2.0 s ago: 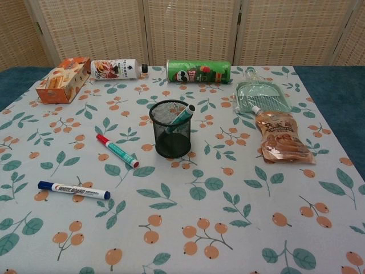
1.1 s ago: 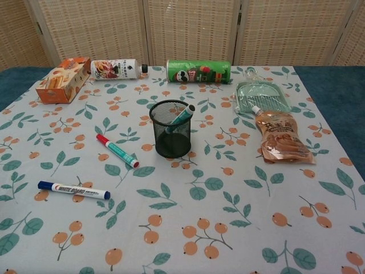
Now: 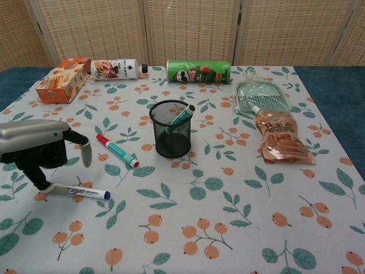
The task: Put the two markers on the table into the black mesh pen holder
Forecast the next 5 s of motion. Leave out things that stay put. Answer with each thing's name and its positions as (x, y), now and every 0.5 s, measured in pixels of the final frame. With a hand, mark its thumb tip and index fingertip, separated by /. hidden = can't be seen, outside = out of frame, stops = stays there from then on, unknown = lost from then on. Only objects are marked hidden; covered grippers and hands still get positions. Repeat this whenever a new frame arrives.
white marker with blue cap: (74, 190) (74, 190) (74, 190) (74, 190) (73, 189) (77, 140) (95, 53) (138, 44) (164, 43) (175, 75) (185, 95)
five-fingered robot hand: (68, 191)/(87, 166) (77, 183)/(91, 168) (68, 193)/(82, 177) (69, 196)/(80, 183) (68, 194)/(76, 184) (76, 149)/(77, 135) (98, 63)/(95, 55) (141, 54)/(137, 48) (166, 53)/(163, 45) (179, 82)/(174, 75) (192, 91)/(188, 82)

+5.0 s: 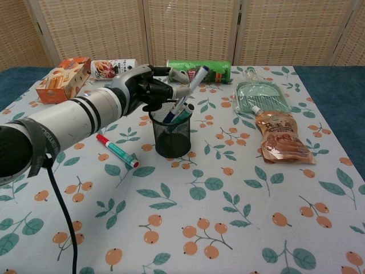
white marker with blue cap: (185, 95) (179, 121) stops
teal marker with red cap: (117, 151) (117, 151) (117, 151) (117, 151) (117, 151) (117, 151) (117, 151) (117, 151) (117, 152) (112, 151) (95, 119)
five-fingered robot hand: (192, 91)/(188, 82) (174, 80)/(172, 54) (94, 85)/(105, 45) (37, 163)/(66, 126) (72, 167)/(102, 140) (98, 161)/(127, 140) (106, 158)/(130, 143) (110, 160)/(131, 148) (113, 164)/(130, 153) (114, 163)/(123, 154) (104, 129)/(105, 116)

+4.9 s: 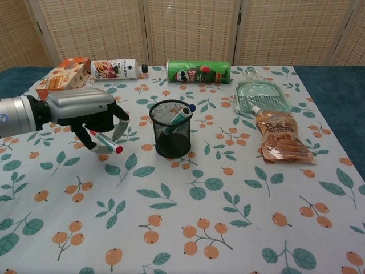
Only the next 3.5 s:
teal marker with red cap: (103, 138) (66, 42) (128, 49) (157, 64) (178, 80) (182, 114) (179, 120) (179, 120)
five-fingered robot hand: (111, 151)/(115, 140) (76, 40)/(68, 21) (140, 41)/(131, 29) (168, 54)/(160, 45) (190, 72)/(182, 64) (180, 84)/(180, 54) (116, 71)/(124, 12) outside

